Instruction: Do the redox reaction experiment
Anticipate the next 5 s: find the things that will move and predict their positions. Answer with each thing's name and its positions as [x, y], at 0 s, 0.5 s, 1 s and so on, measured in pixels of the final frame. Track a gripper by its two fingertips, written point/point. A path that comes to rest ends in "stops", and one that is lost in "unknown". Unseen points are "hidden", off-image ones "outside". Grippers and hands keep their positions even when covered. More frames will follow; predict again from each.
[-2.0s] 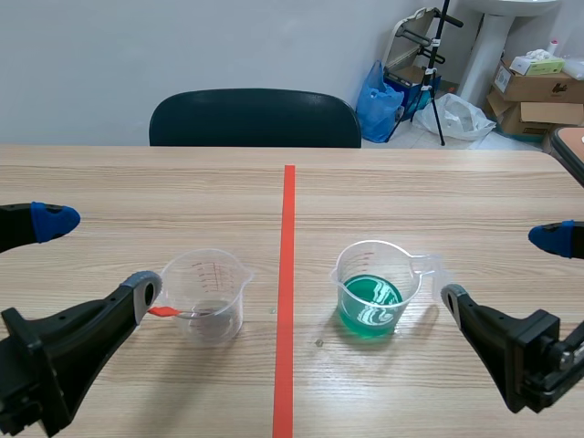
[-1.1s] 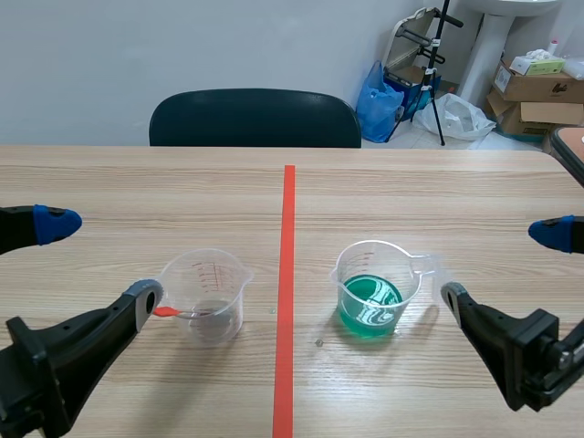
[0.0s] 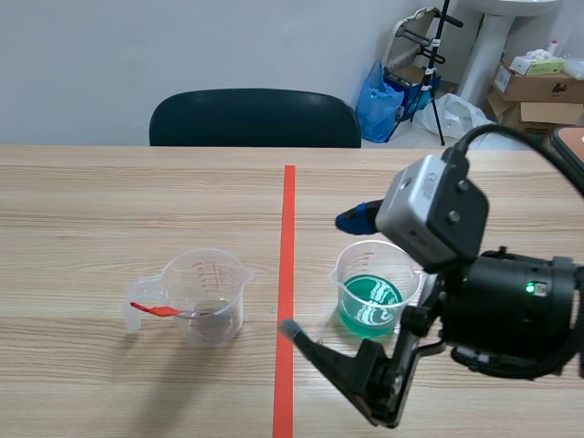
metal strip with red tab: [188, 312] [188, 312] [188, 310] [191, 298] [196, 275] [186, 221] [175, 168] [164, 142] stops
robot's right gripper: [296, 316]/[347, 222] [192, 328]/[237, 224] [145, 322]/[193, 211] [165, 272]/[186, 228] [176, 241]/[177, 239] [178, 196]/[179, 194] [136, 82]/[138, 80] [126, 31]/[128, 29] stops

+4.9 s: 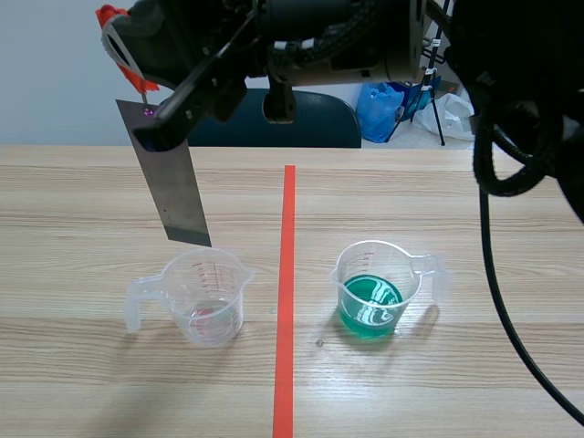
metal strip with red tab: [162, 144] [160, 143] [159, 143] [159, 143] [168, 144] [193, 145] [217, 147] [285, 154] [364, 163] [411, 169] [410, 170]
robot's right gripper: [123, 33]/[125, 31] [122, 31]/[124, 30] [122, 31]/[124, 30] [122, 31]/[124, 30] [122, 31]/[124, 30] [122, 31]/[124, 30] [173, 44]/[174, 43] [327, 41]/[329, 40] [411, 72]/[412, 71] [435, 73]/[436, 72] [435, 73]/[436, 72]

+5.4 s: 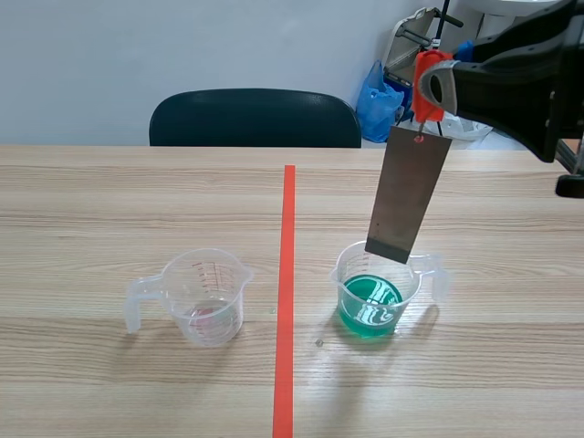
robot's left gripper: outside outside outside outside outside outside outside outside outside [172, 225]/[172, 225] [309, 214]/[309, 214]

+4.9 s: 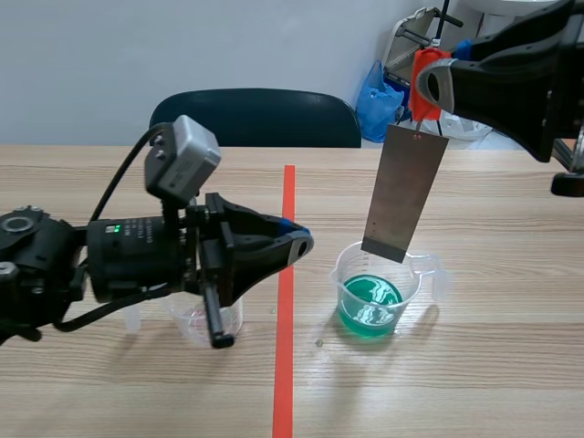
robot's left gripper: [299, 227]/[299, 227] [327, 209]/[327, 209] [329, 211]/[329, 211] [159, 248]/[159, 248] outside outside outside outside outside stops

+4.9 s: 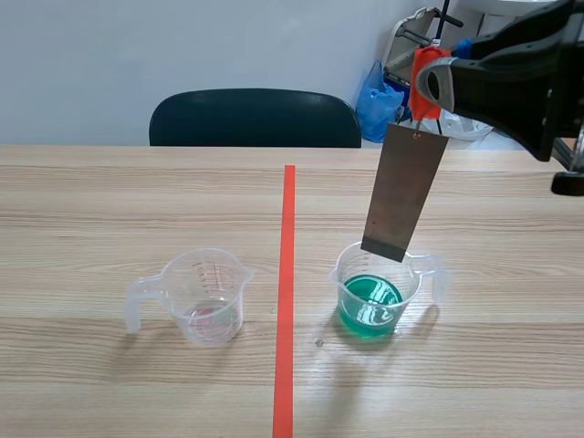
metal strip with red tab: [405, 168] [405, 168] [405, 168] [405, 168] [405, 168] [405, 168] [403, 170] [396, 202] [388, 235] [385, 251] [385, 254]
robot's right gripper: [433, 71]/[434, 69] [433, 71]/[434, 69] [433, 70]/[434, 69] [433, 70]/[434, 69] [433, 70]/[434, 69] [433, 70]/[434, 69] [428, 78]/[429, 77] [418, 124]/[419, 123] [406, 170]/[407, 169] [399, 201]/[400, 200] [399, 200]/[400, 198]

